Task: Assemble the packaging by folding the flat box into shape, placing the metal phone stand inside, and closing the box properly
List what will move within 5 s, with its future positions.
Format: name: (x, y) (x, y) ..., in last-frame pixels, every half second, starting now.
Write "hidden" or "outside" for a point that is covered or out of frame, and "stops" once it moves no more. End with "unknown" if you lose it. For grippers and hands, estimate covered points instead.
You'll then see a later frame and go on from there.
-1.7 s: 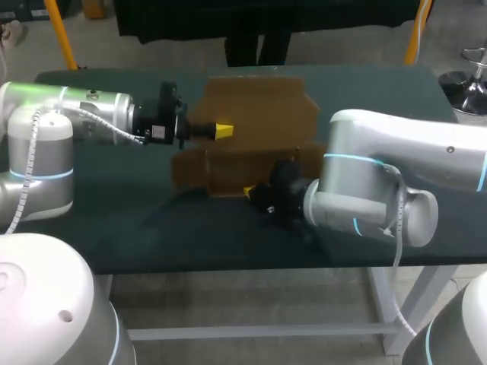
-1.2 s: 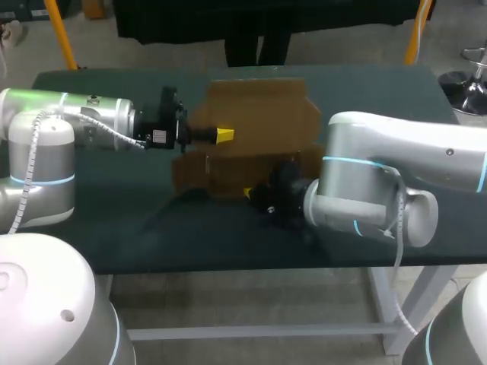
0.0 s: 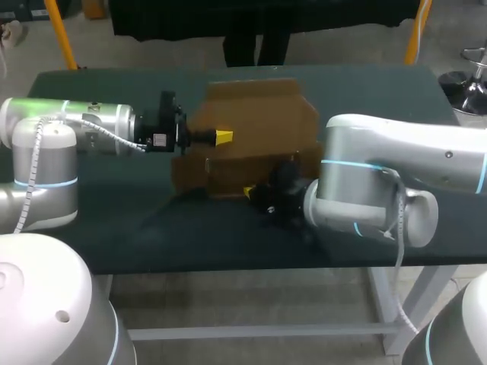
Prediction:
robot's right gripper: (251, 190) (251, 190) (251, 190) (249, 190) (250, 195) (262, 204) (278, 216) (303, 224) (334, 226) (355, 219) (356, 219)

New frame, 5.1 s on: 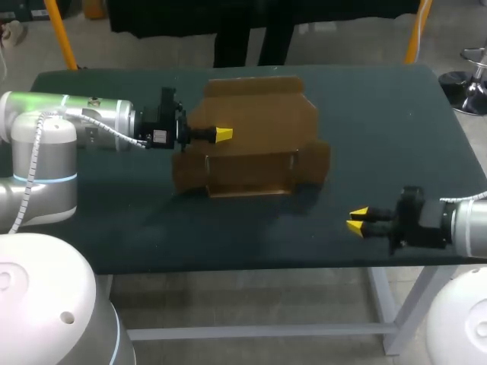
robot's right gripper: (356, 219) (361, 205) (356, 189) (339, 174) (330, 167) (324, 166) (323, 169) (316, 173) (310, 180) (301, 187) (295, 191)

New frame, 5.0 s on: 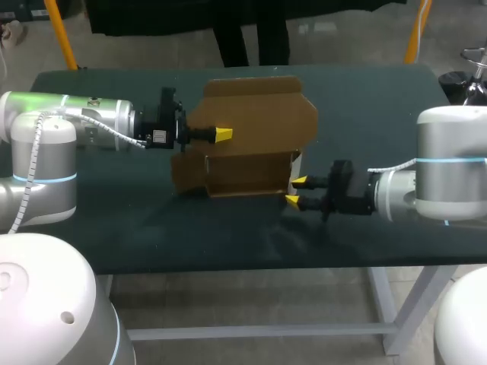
robot's right gripper: (295, 191) (308, 201) (335, 199) (338, 182) (320, 176) (308, 175) (304, 174) (302, 175) (303, 176) (299, 176) (294, 174)

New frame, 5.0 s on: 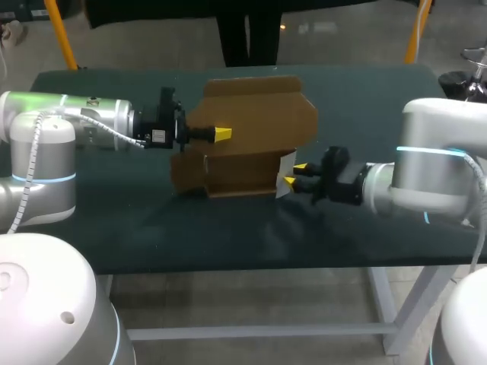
brown cardboard box: (246, 139) (246, 138) (246, 138) (246, 138) (246, 138) (245, 138) (246, 139) (255, 149) (269, 174) (278, 179) (288, 179)
robot's left gripper: (224, 132) (225, 132) (225, 132) (225, 132) (225, 132) (224, 132) (226, 132) (210, 130) (194, 130) (178, 129) (165, 135)
robot's right gripper: (294, 174) (295, 172) (297, 169) (296, 165) (293, 163) (292, 162) (294, 161) (302, 166) (313, 169) stops

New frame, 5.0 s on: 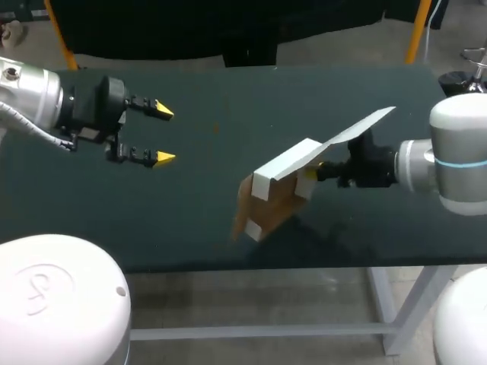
brown cardboard box: (288, 179) (288, 173) (287, 163) (287, 152) (274, 150) (262, 149) (257, 154) (258, 153) (256, 159) (254, 165) (254, 166)
robot's left gripper: (165, 135) (161, 135) (170, 129) (162, 136) (162, 139) (157, 149) (156, 155) stops
robot's right gripper: (313, 171) (312, 171) (320, 177) (325, 179) (323, 181) (316, 184) (313, 190) (314, 188) (314, 189) (310, 193) (309, 193)

